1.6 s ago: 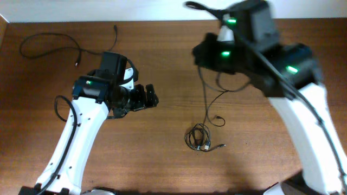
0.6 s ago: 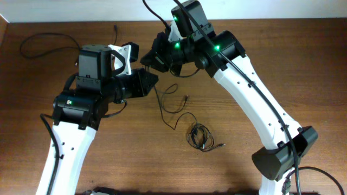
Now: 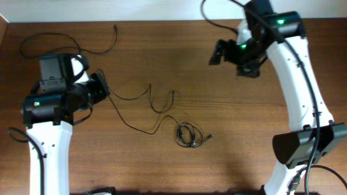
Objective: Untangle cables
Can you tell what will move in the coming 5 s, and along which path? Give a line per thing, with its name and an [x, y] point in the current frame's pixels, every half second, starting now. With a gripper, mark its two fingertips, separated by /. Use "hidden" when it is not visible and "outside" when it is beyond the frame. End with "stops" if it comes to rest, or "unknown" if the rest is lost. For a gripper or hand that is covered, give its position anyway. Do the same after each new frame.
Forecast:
long black cable: [146, 109] [119, 88] [109, 86] [126, 112] [146, 120] [138, 82] [110, 65] [80, 80] [65, 84] [61, 82] [61, 83]
short black USB cable: [190, 135] [171, 130] [160, 127] [160, 128] [175, 127] [185, 126] stops
robot's left gripper: [107, 87]/[107, 87] [69, 52]/[69, 52] [114, 82]/[114, 82] [145, 117]/[145, 117] [181, 120]/[181, 120] [157, 44]/[157, 44] [83, 50]/[83, 50] [56, 53]/[56, 53] outside/[12, 82] [60, 75]/[80, 60] [78, 79]/[78, 79]
robot's right gripper: [211, 63]/[236, 73] [229, 61]/[255, 71] stops

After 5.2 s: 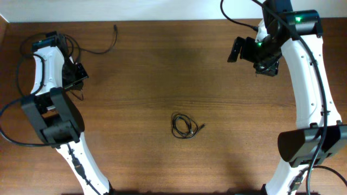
long black cable: [62, 86] [57, 88] [52, 91] [46, 93] [42, 89] stops
robot's left gripper: [82, 88]/[82, 88] [57, 99]/[80, 84] [49, 108]/[66, 98] [10, 71]/[10, 71] [12, 86]/[35, 76] [12, 78]/[36, 61] [138, 63]/[157, 57] [129, 97]/[161, 104] [176, 123]/[189, 123] [172, 128]/[180, 128] [173, 130]/[173, 130]

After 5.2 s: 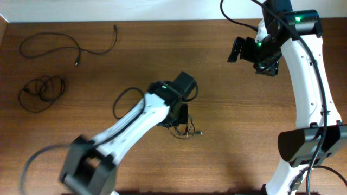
short black USB cable: [183, 126] [176, 119] [186, 112] [173, 123] [168, 128] [166, 127] [164, 125] [162, 123] [134, 104] [180, 92] [174, 96]
robot's left gripper: [174, 123]/[174, 123] [168, 113]/[168, 113] [177, 102]/[177, 102] [168, 100]/[168, 100] [125, 109]/[138, 104] [78, 128]/[99, 105] [79, 131]/[100, 108] [84, 134]/[104, 110] [128, 114]/[140, 103] [134, 106]/[149, 93] [165, 83]/[179, 93]
robot's right gripper: [229, 61]/[255, 71] [215, 73]/[240, 81] [177, 94]/[193, 87] [194, 83]/[194, 83] [182, 100]/[205, 96] [162, 137]/[172, 128] [160, 137]/[167, 130] [143, 104]/[144, 104] [130, 56]/[130, 56] [171, 44]/[171, 44] [167, 43]/[167, 43]

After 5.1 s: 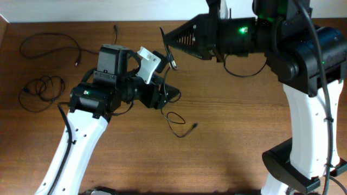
short black USB cable: [173, 96] [178, 82] [180, 76] [182, 80] [146, 91] [77, 117] [50, 136] [48, 139] stops
robot's left gripper: [164, 81]/[178, 92] [170, 75]/[183, 87] [177, 71]/[184, 76] [179, 75]/[179, 75] [140, 79]/[140, 79] [34, 97]/[34, 97] [1, 131]/[3, 126] [50, 131]/[59, 108] [67, 143]/[79, 126] [67, 139]/[77, 127] [71, 135]/[77, 128]
robot's right gripper: [166, 39]/[166, 39] [181, 14]/[181, 14] [183, 14]/[183, 15] [184, 15]/[190, 23] [211, 53]/[243, 61] [205, 88]/[233, 93] [184, 101]/[212, 99] [182, 100]/[209, 98] stops

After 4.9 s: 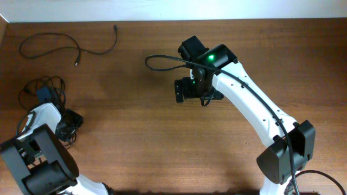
short black USB cable: [49, 139] [40, 142] stops
robot's left gripper: [71, 137]/[78, 128] [60, 139]/[65, 132] [64, 100]/[87, 81] [113, 102]/[146, 108] [111, 108]/[144, 113] stops
robot's right gripper: [180, 99]/[207, 97] [180, 99]/[207, 97] [189, 92]/[217, 93] [256, 117]/[292, 125] [257, 135]/[289, 145] [269, 131]/[300, 146] [264, 123]/[292, 129] [254, 115]/[284, 112] [255, 113]/[286, 111] [252, 118]/[281, 117] [253, 118]/[282, 117]

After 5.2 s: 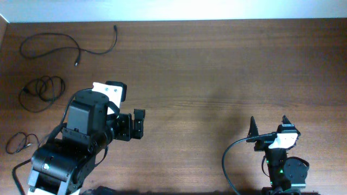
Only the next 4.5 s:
robot's left gripper: [111, 108]/[144, 113] [110, 114]/[143, 118] [92, 133]/[125, 135] [102, 117]/[133, 125] [109, 115]/[138, 123] [107, 116]/[136, 122] [97, 118]/[127, 119] stops

